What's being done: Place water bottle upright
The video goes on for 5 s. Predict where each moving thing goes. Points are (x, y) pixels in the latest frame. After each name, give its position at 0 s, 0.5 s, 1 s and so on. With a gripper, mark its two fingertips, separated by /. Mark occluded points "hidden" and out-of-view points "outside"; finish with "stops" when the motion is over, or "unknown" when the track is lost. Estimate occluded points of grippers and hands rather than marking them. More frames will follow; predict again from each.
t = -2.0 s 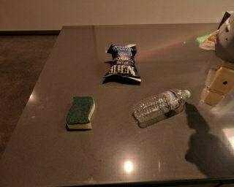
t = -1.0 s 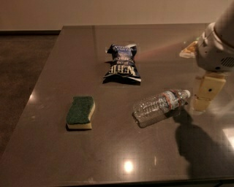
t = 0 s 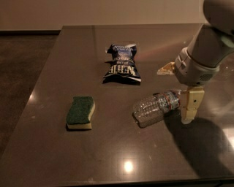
clear plastic water bottle: (161, 105) (161, 105) (161, 105) (161, 102) (162, 96) (164, 85) (164, 72) (166, 66) (167, 64) (169, 62) (170, 61)
robot gripper: (158, 73)/(185, 122) (155, 77)/(185, 124) (153, 85)/(180, 121) (158, 89)/(174, 111) (160, 86)/(173, 103) (162, 73)/(176, 90) (160, 60)/(175, 75) (160, 53)/(177, 67) (161, 51)/(178, 64) (162, 49)/(179, 62) (162, 48)/(177, 60)

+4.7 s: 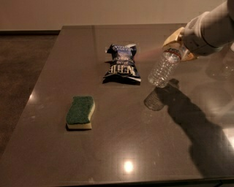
clear plastic water bottle: (170, 61) (170, 61) (170, 60) (169, 60) (166, 61) (164, 61) (163, 62) (161, 63) (154, 64) (149, 67) (149, 72)
robot gripper: (163, 48)/(179, 61) (162, 49)/(176, 59) (162, 49)/(173, 58) (161, 50)/(170, 55) (157, 54)/(167, 50) (154, 56)/(163, 49) (153, 57)/(162, 49) (150, 59)/(160, 50) (142, 63)/(156, 51) (136, 68)/(152, 53) (137, 73)/(152, 58)

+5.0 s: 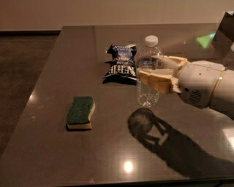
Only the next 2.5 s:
clear plastic water bottle: (149, 72) (151, 77) (151, 80) (151, 83) (152, 84) (152, 85)
robot gripper: (137, 73)/(152, 58) (139, 77)/(154, 63) (140, 80)/(155, 66) (141, 82)/(155, 68) (139, 87)/(158, 67) (136, 93)/(162, 65)

